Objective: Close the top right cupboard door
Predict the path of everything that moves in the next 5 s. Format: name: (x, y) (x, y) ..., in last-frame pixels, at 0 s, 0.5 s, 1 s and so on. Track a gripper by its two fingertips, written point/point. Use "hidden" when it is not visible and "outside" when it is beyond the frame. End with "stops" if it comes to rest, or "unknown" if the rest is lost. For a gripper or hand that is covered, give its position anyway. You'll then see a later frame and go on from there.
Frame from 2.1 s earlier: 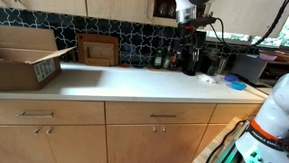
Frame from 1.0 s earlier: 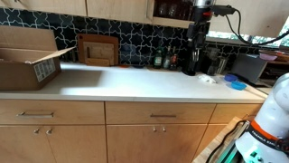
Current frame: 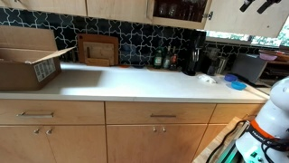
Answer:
wooden cupboard door: (247, 17) (247, 17) (247, 17) (247, 17) (247, 17) (247, 17) (247, 17) (247, 17) (246, 17) (244, 17) (237, 16)
black robot gripper: (242, 10)/(259, 12) (240, 11)/(259, 13) (248, 5)/(267, 5) outside outside outside outside outside outside outside outside

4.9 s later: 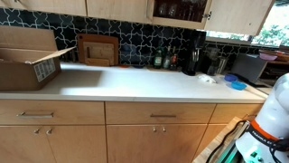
wooden cupboard door: (238, 16) (231, 16) (223, 15) (214, 15) (206, 14) (201, 14) (194, 14) (190, 14) stops

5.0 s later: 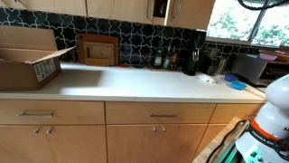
wooden cupboard door: (189, 14) (189, 14) (187, 14) (186, 13) (184, 13) stops

